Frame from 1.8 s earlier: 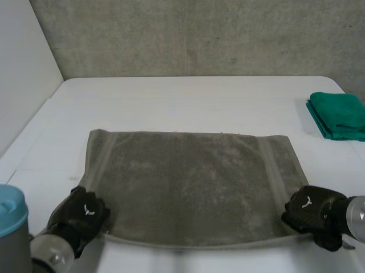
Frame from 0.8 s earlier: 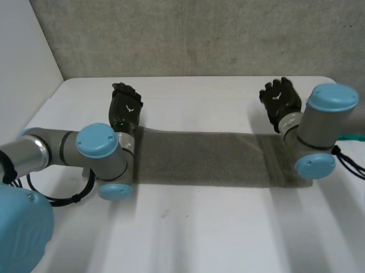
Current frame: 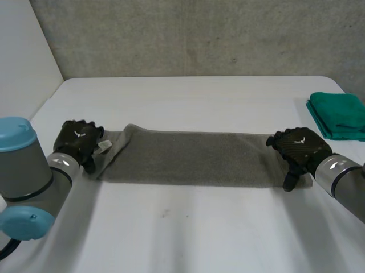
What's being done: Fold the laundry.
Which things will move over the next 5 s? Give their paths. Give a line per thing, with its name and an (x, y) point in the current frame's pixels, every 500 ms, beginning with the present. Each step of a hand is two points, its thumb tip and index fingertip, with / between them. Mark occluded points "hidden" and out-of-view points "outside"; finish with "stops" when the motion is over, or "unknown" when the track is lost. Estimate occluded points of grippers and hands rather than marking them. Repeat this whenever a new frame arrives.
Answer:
grey towel: (198, 158) (195, 158) (195, 158) (197, 155) (200, 157) (210, 160) (226, 165) (193, 164) (193, 164) (192, 164) (221, 175)
left robot hand: (91, 172)/(102, 130) (80, 167)/(85, 137) (72, 170)/(79, 129) (69, 170)/(77, 129) (69, 170)/(76, 128) (69, 171)/(77, 128) (70, 170)/(78, 125) (83, 167)/(92, 120) (139, 162)/(150, 111) (143, 182)/(152, 142) (137, 177)/(150, 123)
right robot hand: (287, 189)/(268, 143) (290, 195)/(274, 154) (291, 192)/(277, 159) (312, 171)/(303, 149) (316, 173)/(307, 150) (322, 164)/(312, 143) (305, 143)/(294, 123) (150, 176)/(131, 156) (221, 168)/(201, 125) (242, 182)/(233, 158) (288, 192)/(275, 167)

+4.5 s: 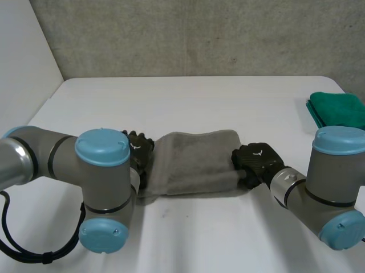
grey towel: (192, 164) (222, 175) (197, 178) (199, 181) (200, 184) (198, 184) (194, 183) (195, 182) (210, 169) (267, 139) (297, 126)
left robot hand: (143, 183)/(152, 143) (136, 177)/(149, 122) (140, 160)/(147, 104) (155, 183)/(161, 128) (170, 206)/(176, 153) (186, 190)/(200, 132) (202, 148)/(232, 81) (202, 157)/(229, 93) (200, 160)/(227, 96) (198, 158)/(224, 96) (194, 159)/(218, 98)
right robot hand: (242, 183)/(234, 160) (290, 193)/(277, 167) (169, 200)/(150, 184) (192, 202)/(173, 174) (215, 203)/(196, 163) (223, 209)/(204, 160) (220, 217)/(202, 162) (210, 216)/(193, 168) (220, 192)/(208, 160) (269, 160)/(256, 130) outside

